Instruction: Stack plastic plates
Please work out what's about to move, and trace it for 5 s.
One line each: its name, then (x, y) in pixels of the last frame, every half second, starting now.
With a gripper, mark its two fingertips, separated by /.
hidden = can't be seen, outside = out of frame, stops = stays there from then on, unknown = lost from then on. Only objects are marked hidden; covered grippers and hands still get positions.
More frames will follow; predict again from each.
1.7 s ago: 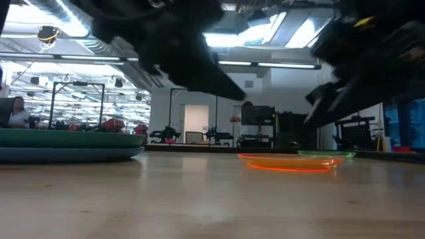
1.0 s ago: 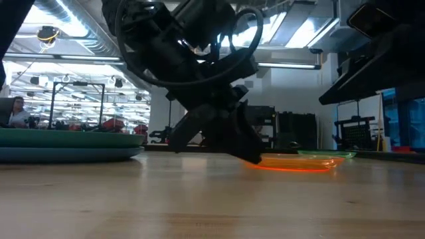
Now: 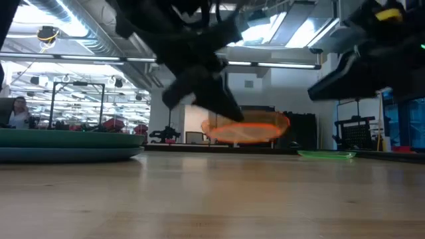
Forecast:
translucent orange plate: (246, 127) (188, 89) (128, 94) (82, 114) hidden hidden hidden hidden hidden hidden hidden
translucent green plate: (327, 155) (327, 155) (327, 155) (327, 155) (327, 155) (327, 155) (327, 155) (327, 155) (327, 155) (331, 155) (315, 154)
robot's left gripper: (243, 119)/(243, 119) (187, 73)/(187, 73) (130, 70)/(130, 70) (84, 104)/(84, 104) (120, 96)/(118, 92) (214, 59)/(214, 55) (237, 86)/(240, 83) (232, 89)/(234, 87) (226, 96)/(227, 95) (228, 98)/(228, 95) (230, 96)/(231, 94)
robot's right gripper: (311, 94)/(310, 90) (308, 108)/(313, 105) (301, 126)/(309, 126) (298, 126)/(307, 125) (295, 134)/(302, 131) (285, 141)/(291, 137) (283, 142)/(288, 137) (281, 122)/(290, 116) (302, 145)/(310, 140) (314, 154)/(322, 151) (315, 155)/(317, 155)

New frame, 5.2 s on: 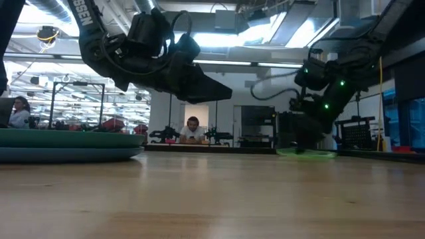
translucent green plate: (306, 153) (291, 154) (276, 156) (269, 157) (269, 158) (268, 159) (254, 151) (222, 129) (184, 107) (130, 113) (77, 119)
robot's left gripper: (231, 95)/(231, 92) (232, 95)/(233, 92) (242, 85)/(240, 78) (252, 115)/(253, 115) (276, 155)/(278, 162) (272, 165)/(273, 168) (263, 148)/(263, 148) (230, 126)/(230, 126) (192, 85)/(191, 85) (123, 66)/(123, 66) (79, 116)/(79, 116)
robot's right gripper: (299, 152)/(299, 152) (278, 138)/(278, 138) (290, 126)/(285, 132) (332, 115)/(312, 122) (334, 116)/(314, 121) (329, 126)/(313, 127) (331, 133)/(315, 132) (328, 123)/(312, 125) (317, 116)/(303, 118) (314, 115)/(301, 118) (312, 109)/(300, 115)

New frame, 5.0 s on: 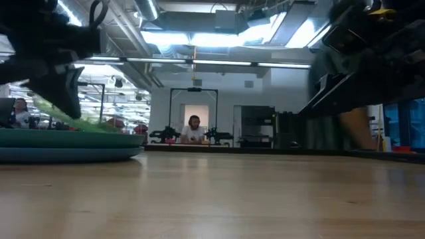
translucent orange plate: hidden hidden hidden hidden hidden hidden (397, 169) (331, 169) (329, 169) stops
robot's left gripper: (79, 116)/(79, 116) (74, 124)/(69, 129) (123, 44)/(116, 34) (183, 3)/outside (215, 37)/(218, 17) (222, 46)/(226, 31) (236, 70)/(243, 55) (273, 83)/(286, 72) (286, 106)/(291, 106) (292, 139)/(293, 144) (299, 164)/(299, 170)
robot's right gripper: (312, 109)/(300, 115) (310, 109)/(300, 116) (400, 62)/(359, 85) outside outside outside outside (389, 172)/(373, 166) outside/(389, 91) outside/(392, 85) outside/(396, 87)

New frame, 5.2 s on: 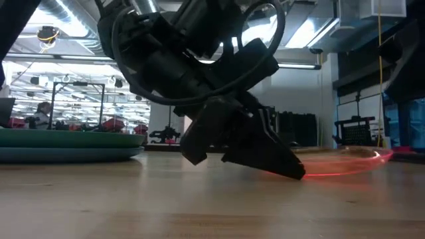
translucent orange plate: (322, 162) (279, 142) (171, 72) (92, 99) (75, 125) hidden hidden hidden hidden hidden hidden
robot's left gripper: (302, 168)/(302, 173) (284, 138)/(284, 138) (186, 42)/(186, 42) (109, 79)/(109, 79) (88, 120)/(88, 120) (105, 93)/(103, 93) (150, 73)/(149, 71) (139, 59)/(139, 59) (119, 61)/(119, 61) (113, 48)/(113, 48) (111, 56)/(111, 56)
robot's right gripper: outside/(393, 90) outside outside outside outside/(417, 124) outside/(404, 117) (341, 76)/(327, 83) (318, 77)/(315, 80) (327, 75)/(327, 75) (328, 72)/(328, 72) (326, 79)/(326, 79)

